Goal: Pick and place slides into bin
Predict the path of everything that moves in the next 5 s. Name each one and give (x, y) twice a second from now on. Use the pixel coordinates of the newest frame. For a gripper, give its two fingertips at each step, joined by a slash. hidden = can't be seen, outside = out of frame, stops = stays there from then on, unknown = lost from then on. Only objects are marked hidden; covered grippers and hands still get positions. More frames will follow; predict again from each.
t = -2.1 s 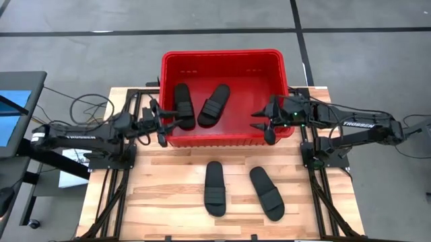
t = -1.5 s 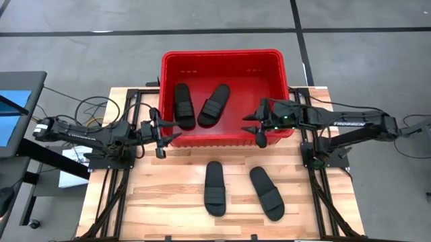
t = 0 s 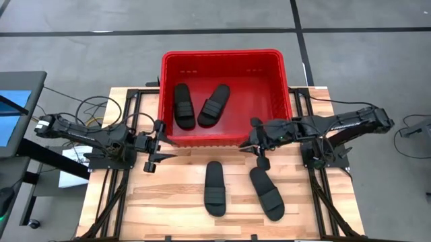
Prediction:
robot's left gripper: (179, 145)/(177, 155) (195, 150)/(193, 159) (206, 162)/(204, 170) (209, 173)/(208, 182) (213, 203)/(211, 211) (220, 209)/(219, 217) (214, 208)/(214, 216) (212, 210)/(212, 219) (214, 207)/(214, 215) (214, 211)/(214, 212) (214, 213)/(214, 213)
robot's right gripper: (239, 151)/(239, 148) (246, 154)/(246, 151) (259, 154)/(258, 152) (275, 156)/(274, 154) (280, 163)/(279, 160) (283, 164)/(283, 161) stops

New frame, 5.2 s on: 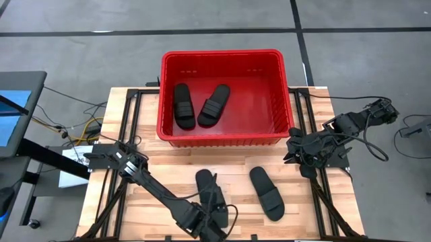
black slide sandal: (212, 198) (219, 183) (227, 166) (239, 132) (248, 99) (241, 78) (241, 87) (240, 92) stops
robot's left gripper: (216, 217)/(216, 217) (216, 220)/(216, 220) (227, 194)/(227, 194) (239, 164)/(239, 164) (246, 122)/(246, 122) (240, 98)/(240, 98) (238, 105)/(238, 105) (238, 108)/(238, 108) stops
robot's right gripper: (285, 163)/(284, 161) (285, 163)/(285, 160) (286, 163)/(286, 160) (286, 163)/(286, 160) (286, 160)/(285, 157) (284, 157)/(284, 154) (283, 156)/(283, 153) stops

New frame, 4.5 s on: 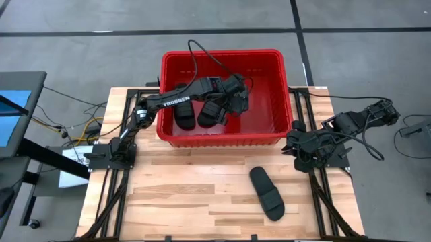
robot's right gripper: (282, 153)/(282, 151) (282, 153)/(282, 151) (282, 153)/(282, 151) (282, 153)/(282, 151) (282, 153)/(282, 151) (282, 153)/(282, 151) (283, 153)/(282, 151) (283, 153)/(282, 151) (283, 153)/(282, 151) (282, 147)/(282, 144) (282, 125)/(283, 122)

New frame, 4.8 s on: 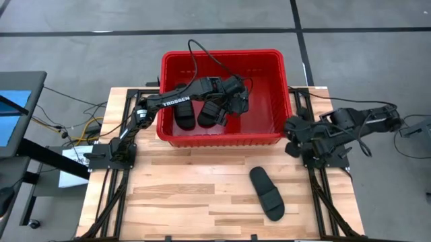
robot's right gripper: (280, 134)/(281, 131) (283, 114)/(284, 112) stops

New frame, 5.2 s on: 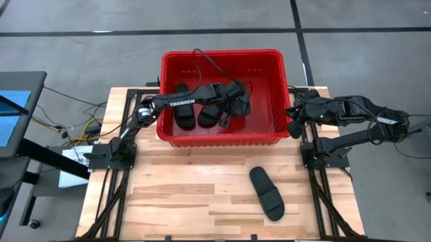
robot's left gripper: (239, 112)/(239, 112) (239, 113)/(239, 113) (238, 113)/(238, 113) (239, 111)/(238, 115) (239, 110)/(237, 115) (235, 103)/(233, 109) (234, 102)/(231, 109) (223, 110)/(221, 117) (220, 127)/(217, 134) (203, 127)/(202, 135) (199, 140)/(198, 149)
robot's right gripper: (284, 113)/(285, 111) (284, 113)/(285, 111) (284, 113)/(285, 111) (284, 113)/(286, 111) (284, 113)/(286, 111) (284, 113)/(286, 111) (286, 114)/(287, 112) (286, 117)/(287, 115) (285, 130)/(285, 127) (285, 152)/(285, 149) (281, 172)/(282, 169)

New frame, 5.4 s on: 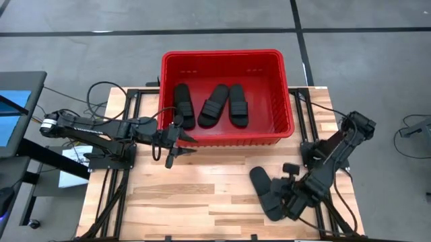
robot's left gripper: (198, 142)/(197, 150) (196, 145)/(195, 152) (197, 146)/(196, 153) (197, 125)/(198, 131) (191, 122)/(193, 128) stops
robot's right gripper: (279, 190)/(279, 188) (285, 219)/(285, 219) (283, 225)/(282, 221) (280, 224)/(279, 218) (280, 224)/(279, 217) (280, 224)/(279, 217) (277, 220)/(276, 213) (274, 215)/(274, 214) (275, 212)/(275, 212) (278, 214)/(278, 214) (279, 221)/(279, 221)

